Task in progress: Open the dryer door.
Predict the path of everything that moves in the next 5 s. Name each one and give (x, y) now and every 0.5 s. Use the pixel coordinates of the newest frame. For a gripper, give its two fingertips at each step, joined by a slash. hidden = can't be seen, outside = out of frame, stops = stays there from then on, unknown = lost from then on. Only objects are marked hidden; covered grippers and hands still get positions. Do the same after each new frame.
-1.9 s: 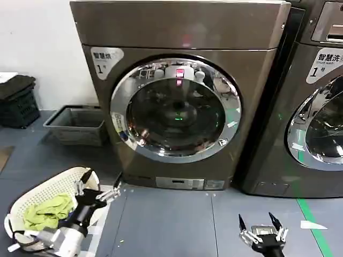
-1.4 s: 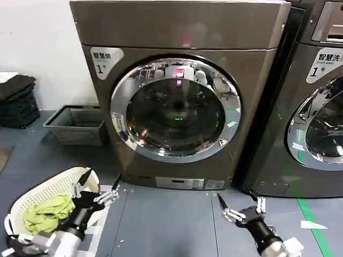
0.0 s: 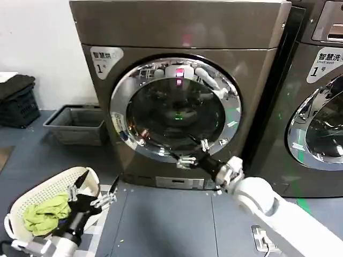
robot's right gripper: (167, 141)/(183, 129) (157, 136)/(172, 125) (149, 132)/(164, 121) (141, 130)/(156, 119) (133, 128)/(148, 117) (127, 127)/(142, 116) (124, 126)/(139, 115) (122, 125)/(137, 115) (119, 126)/(134, 115) (115, 128)/(130, 117) (111, 135)/(124, 122)

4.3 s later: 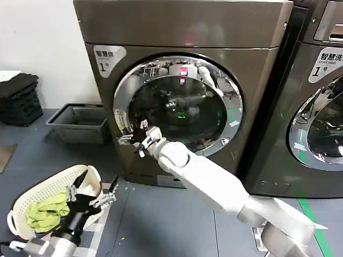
round chrome-rimmed glass dryer door: (178, 109) (177, 111) (175, 112) (173, 114) (171, 117) (169, 120) (168, 125) (171, 133) (176, 142) (180, 149) (189, 157)
robot's left gripper: (92, 168)/(116, 172) (92, 168)/(116, 172) (91, 168)/(116, 172) (88, 168)/(112, 171) (75, 172)/(100, 174) (46, 170)/(71, 169) (34, 159)/(59, 158) (45, 149)/(67, 149) (65, 138)/(86, 141) (94, 128)/(112, 134) (128, 131)/(143, 144)
robot's right gripper: (117, 127)/(132, 116) (113, 131)/(127, 119) (108, 137)/(122, 124) (106, 147)/(118, 132) (101, 155)/(112, 138) (100, 167)/(109, 147) (103, 183)/(110, 161) (112, 199)/(117, 173) (126, 218)/(127, 189) (146, 230)/(146, 198) (172, 238)/(171, 204)

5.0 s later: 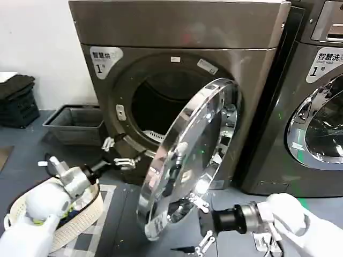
round chrome-rimmed glass dryer door: (189, 157) (195, 163) (209, 169) (243, 172) (276, 175) (297, 172) (305, 154) (304, 140) (305, 142) (306, 144) (306, 145)
robot's left gripper: (128, 131)/(143, 144) (157, 142)/(171, 159) (184, 152)/(197, 173) (205, 152)/(218, 174) (231, 152)/(245, 174) (249, 149)/(264, 171) (262, 148)/(276, 169) (268, 146)/(283, 165) (269, 144)/(285, 164) (249, 134)/(267, 152) (194, 120)/(212, 131)
robot's right gripper: (172, 238)/(171, 204) (203, 208)/(209, 180) (260, 191)/(274, 170) (322, 192)/outside outside outside outside outside outside outside outside

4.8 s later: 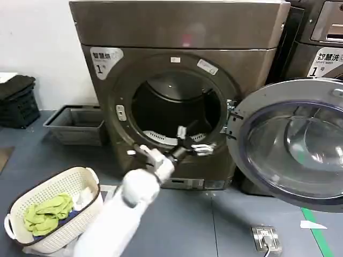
robot's left gripper: (221, 124)/(239, 138) (158, 129)/(175, 136) (97, 151)/(114, 152) (52, 154)/(70, 148) (41, 178)/(58, 169) (33, 201)/(49, 189) (30, 212)/(47, 200) (35, 218)/(53, 206) (36, 220)/(55, 208) (38, 219)/(57, 208) (42, 220)/(60, 210)

